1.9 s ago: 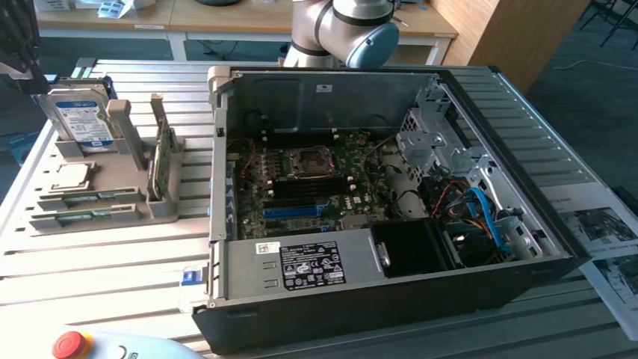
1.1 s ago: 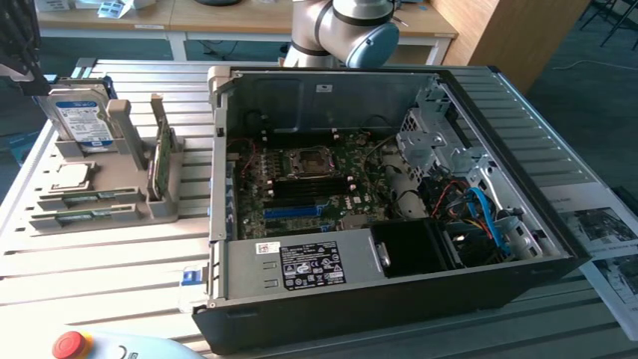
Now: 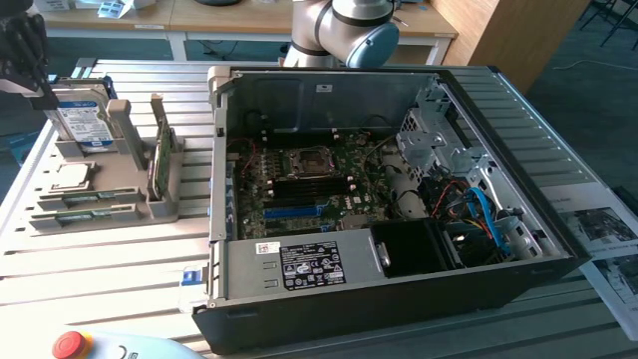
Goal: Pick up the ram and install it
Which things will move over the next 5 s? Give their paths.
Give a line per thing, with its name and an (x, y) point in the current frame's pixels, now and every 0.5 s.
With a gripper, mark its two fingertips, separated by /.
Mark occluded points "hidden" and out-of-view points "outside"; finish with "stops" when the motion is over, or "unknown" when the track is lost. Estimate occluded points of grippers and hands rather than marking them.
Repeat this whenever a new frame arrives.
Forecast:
gripper: (50, 108)/(50, 108) (52, 112)/(52, 113) (52, 113)/(52, 113) (52, 113)/(52, 113) (52, 113)/(52, 113) (53, 111)/(51, 115) (54, 109)/(51, 116) (54, 109)/(51, 116) (53, 110)/(51, 117) (52, 113)/(49, 120) (51, 115)/(48, 123)

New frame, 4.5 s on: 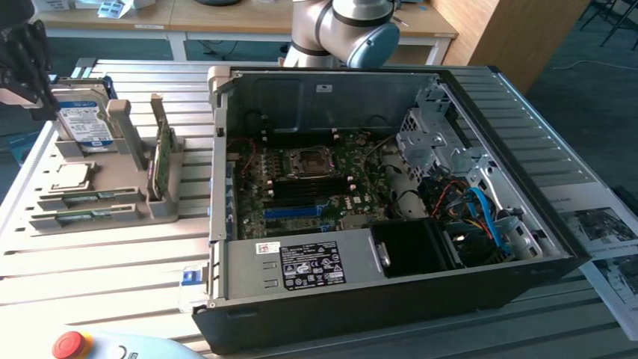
gripper: (52, 113)/(49, 120) (51, 115)/(48, 123) (50, 118)/(47, 125) (49, 119)/(46, 126) (49, 119)/(46, 127) (51, 122)/(48, 130) (54, 126)/(51, 134) (56, 131)/(54, 138) (59, 135)/(56, 143) (61, 139)/(59, 146) (64, 143)/(61, 150)

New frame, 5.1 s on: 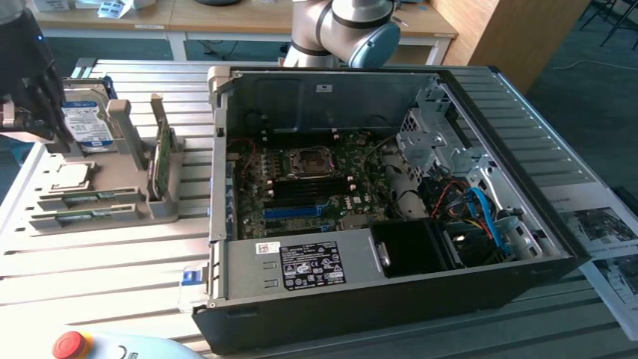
gripper: (64, 144)/(62, 151) (67, 148)/(64, 155) (69, 152)/(67, 159) (71, 155)/(69, 163) (74, 159)/(71, 166) (76, 162)/(74, 169) (78, 165)/(76, 173) stops

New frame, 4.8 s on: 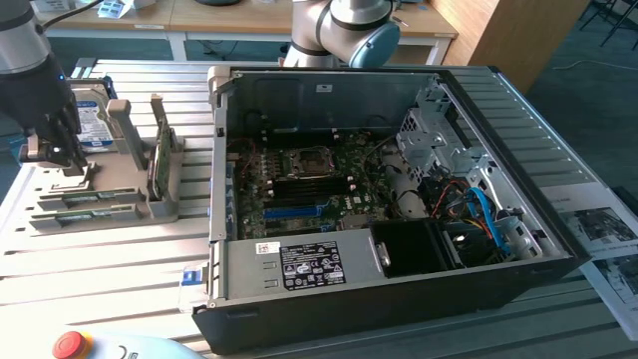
gripper: (78, 167)/(76, 174) (78, 168)/(76, 175) (78, 168)/(76, 175) (78, 168)/(76, 175) (79, 168)/(76, 175) (79, 168)/(77, 175) (79, 168)/(77, 175) (79, 168)/(77, 175) (78, 172)/(76, 179) (76, 177)/(74, 184) (75, 181)/(72, 189)

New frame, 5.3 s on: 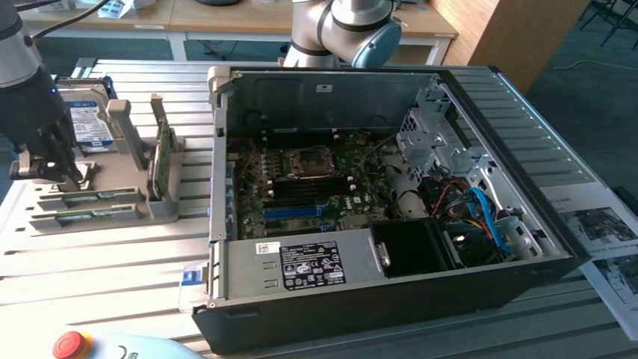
gripper: (74, 182)/(72, 189) (75, 182)/(73, 190) (77, 185)/(75, 193) (79, 188)/(77, 196) (81, 192)/(79, 199) (83, 194)/(81, 202) (84, 197)/(83, 204) stops

